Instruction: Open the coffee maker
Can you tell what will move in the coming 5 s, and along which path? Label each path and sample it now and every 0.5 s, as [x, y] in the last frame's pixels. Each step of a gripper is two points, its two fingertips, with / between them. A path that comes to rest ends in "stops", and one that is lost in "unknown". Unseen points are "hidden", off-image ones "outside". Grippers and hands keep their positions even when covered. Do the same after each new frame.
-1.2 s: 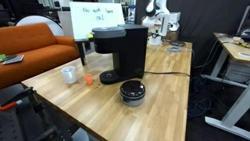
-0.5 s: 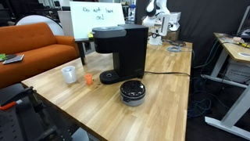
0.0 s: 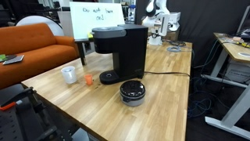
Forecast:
gripper: outside outside [62, 9]/[43, 12] [62, 13]/[43, 18] [65, 12]/[46, 19] [72, 19]/[55, 30] [73, 18]/[56, 30] [73, 24]/[57, 35] [77, 26]/[65, 36] [76, 39]/[73, 41] [81, 39]/[81, 39]

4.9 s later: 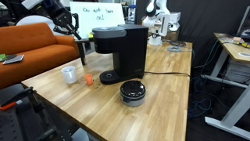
coffee maker lid with grey handle: [109, 32] [109, 32] [109, 32] [109, 32] [109, 32] [109, 32] [110, 31] [113, 29] [115, 25] [118, 21] [120, 18]
gripper: [80, 39]/[80, 39] [83, 44]/[83, 44] [87, 41]/[87, 41] [90, 41]/[90, 41] [91, 38]/[91, 38] [91, 38]/[91, 38] [92, 37]/[92, 37] [94, 33]/[93, 33] [92, 32]/[92, 32] [92, 25]/[92, 25] [97, 18]/[97, 18]

